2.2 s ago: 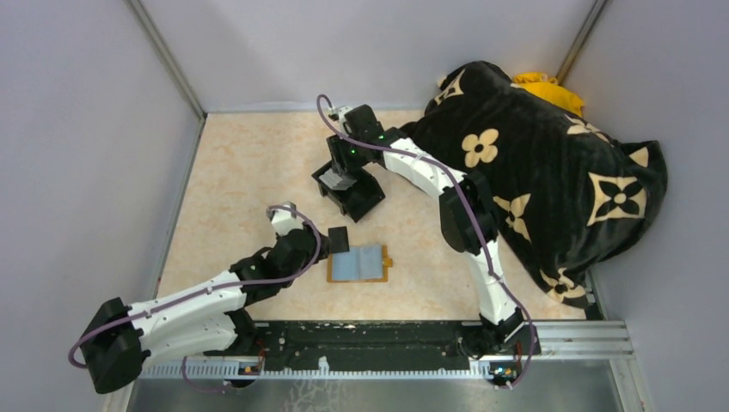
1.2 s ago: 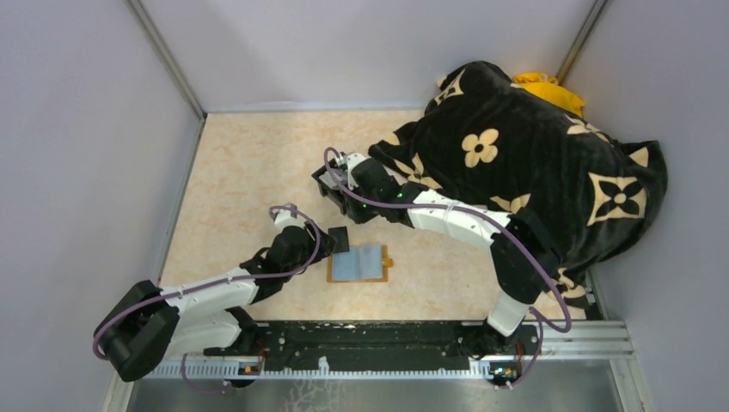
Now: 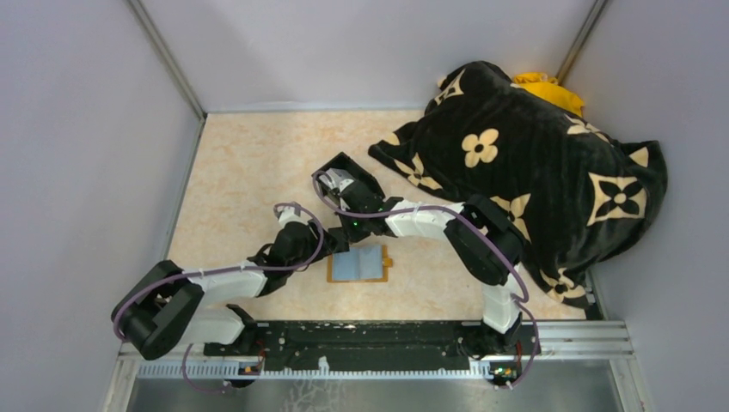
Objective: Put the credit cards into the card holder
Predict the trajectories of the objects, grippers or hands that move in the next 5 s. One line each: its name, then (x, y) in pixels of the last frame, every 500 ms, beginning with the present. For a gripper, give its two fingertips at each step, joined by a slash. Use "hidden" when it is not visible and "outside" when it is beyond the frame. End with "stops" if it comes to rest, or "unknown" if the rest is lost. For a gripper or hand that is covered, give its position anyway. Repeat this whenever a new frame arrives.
black credit card: (338, 239) (338, 239) (337, 240) (337, 240) (337, 241) (337, 241) (345, 256) (349, 262) stops
robot's left gripper: (324, 244)/(337, 238) (327, 241)/(339, 236) (329, 241)/(333, 240) (330, 239)/(330, 239) (329, 234)/(329, 234) (329, 237)/(329, 237) (339, 256)/(339, 256) (342, 257)/(342, 257) stops
robot's right gripper: (345, 239)/(345, 239) (345, 241)/(346, 241) (346, 240)/(346, 240) (346, 240)/(346, 240) (348, 241)/(351, 240) (355, 241)/(358, 240) (364, 236)/(368, 235) (374, 251)/(377, 249) stops

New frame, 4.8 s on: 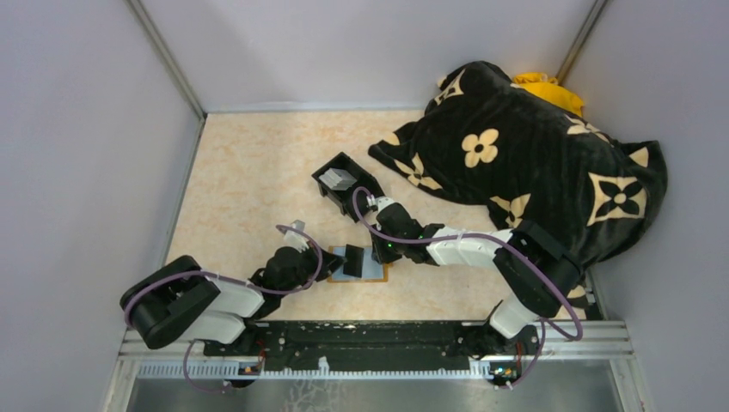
black credit card: (354, 261) (356, 261) (361, 264) (362, 265) (362, 264) (368, 264) stops
robot's left gripper: (346, 258)/(346, 258) (348, 258)/(348, 258) (354, 263)/(354, 263) (353, 265)/(353, 265) (354, 264)/(354, 264) (359, 264)/(359, 264) stops
robot's right gripper: (373, 256)/(376, 255) (373, 256)/(376, 255) (373, 256)/(376, 255) (373, 256)/(376, 255) (372, 256)/(376, 255) (374, 256)/(378, 254) (384, 251)/(390, 250) (392, 254)/(398, 252) (394, 254)/(400, 253) (402, 252)/(408, 251) (403, 263)/(405, 262)

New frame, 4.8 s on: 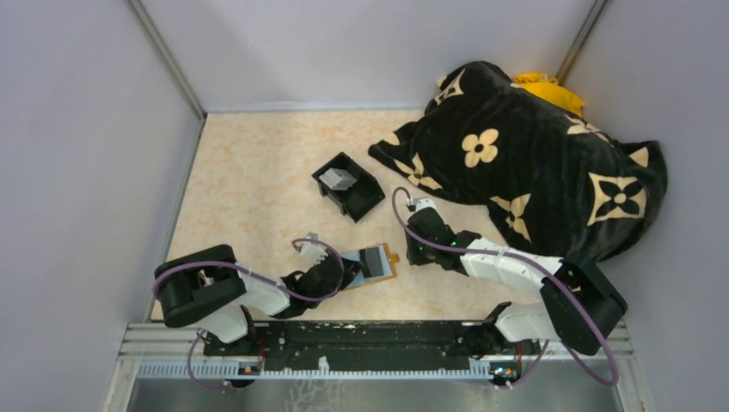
black credit card: (370, 263) (371, 262) (372, 261) (372, 261) (372, 261) (375, 259) (377, 258) (377, 261) (379, 261) (382, 259) (385, 256)
robot's left gripper: (362, 263)/(362, 263) (362, 263)/(362, 263) (363, 263)/(363, 263) (364, 262)/(364, 262) (364, 262)/(364, 262) (366, 261)/(366, 261) (369, 260)/(369, 260) (369, 266)/(372, 262) (370, 266)/(374, 262) (375, 264)/(379, 261) (379, 259)/(379, 259)
robot's right gripper: (408, 255)/(414, 254) (399, 266)/(401, 266) (393, 262)/(394, 261) (395, 255)/(397, 255) (395, 250)/(398, 249) (391, 253)/(395, 252) (390, 253)/(394, 252) (389, 253)/(393, 252) (388, 253)/(392, 252) (391, 251)/(395, 250) (393, 249)/(397, 248)

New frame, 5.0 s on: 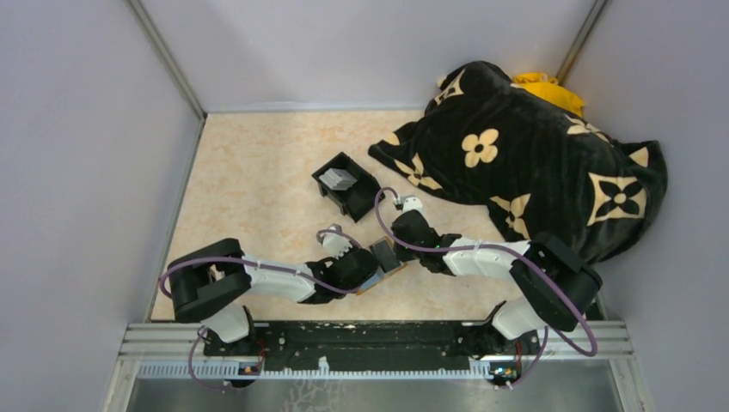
robot's left gripper: (379, 259)/(379, 259) (374, 253)/(374, 253) (374, 251)/(374, 251) (372, 255)/(378, 253) (364, 247)/(373, 244) (342, 233)/(354, 227) (306, 206)/(318, 197) (311, 197)/(322, 188) (312, 196)/(323, 188) (316, 195)/(326, 187) (318, 193)/(328, 185)
robot's right gripper: (394, 249)/(397, 248) (395, 254)/(399, 253) (394, 260)/(398, 259) (394, 260)/(398, 259) (394, 260)/(398, 259) (374, 233)/(380, 231) (340, 186)/(350, 181) (331, 177)/(342, 171) (330, 172)/(341, 167) (332, 175)/(339, 172) (330, 175)/(335, 173)

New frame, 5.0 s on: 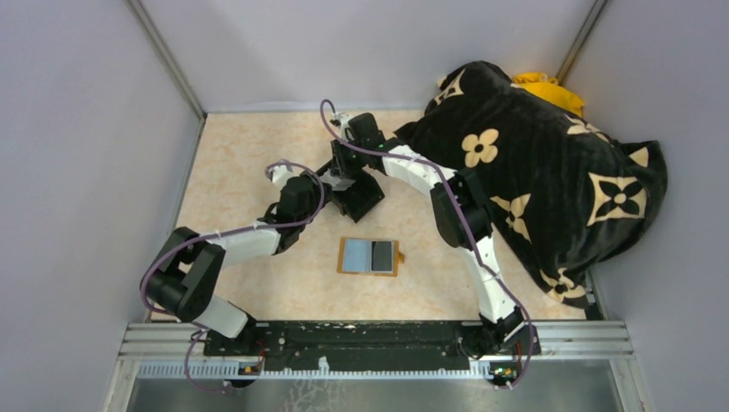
silver-white credit card: (337, 179) (337, 181) (337, 181) (337, 181) (337, 181) (337, 182) (336, 183) (335, 183) (340, 179) (346, 178) (352, 187)
robot's left gripper: (318, 192)/(328, 184) (317, 191)/(328, 183) (317, 191)/(328, 183) (317, 191)/(327, 183) (316, 190)/(326, 182) (316, 191)/(326, 183) (316, 191)/(326, 183) (315, 190)/(325, 182) (314, 186)/(324, 177) (320, 178)/(331, 170) (332, 181)/(340, 171)
robot's right gripper: (330, 175)/(335, 173) (330, 175)/(334, 174) (329, 175)/(333, 174) (328, 177)/(332, 175) (327, 180)/(338, 177) (329, 181)/(335, 178) (329, 180)/(333, 179) (331, 179)/(333, 178) (337, 173)/(338, 173) (350, 169)/(351, 169) (360, 193)/(361, 192)

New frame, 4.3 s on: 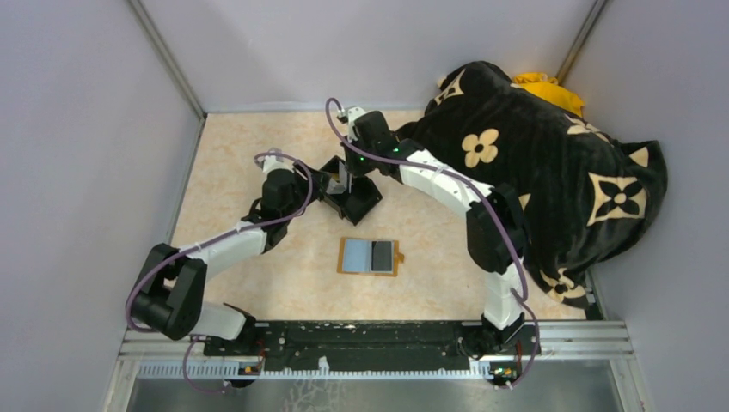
silver-white credit card: (344, 175) (350, 184) (355, 193) (358, 201) (355, 207) (355, 209) (354, 200) (352, 192) (353, 189) (356, 192) (357, 193)
robot's left gripper: (316, 182)/(328, 173) (328, 174)/(337, 164) (338, 191)/(346, 178) (346, 204)/(351, 189) (352, 208)/(355, 195) (354, 207)/(354, 207) (354, 199)/(354, 199) (350, 186)/(350, 186) (353, 181)/(353, 181) (355, 184)/(355, 184) (356, 186)/(356, 186)
robot's right gripper: (345, 169)/(345, 169) (361, 185)/(361, 185) (368, 193)/(368, 193) (364, 204)/(364, 203) (349, 221)/(349, 220) (350, 226)/(350, 225) (352, 236)/(371, 220) (356, 208)/(396, 192) (381, 168)/(406, 165) (374, 187)/(386, 186) (366, 190)/(373, 189)

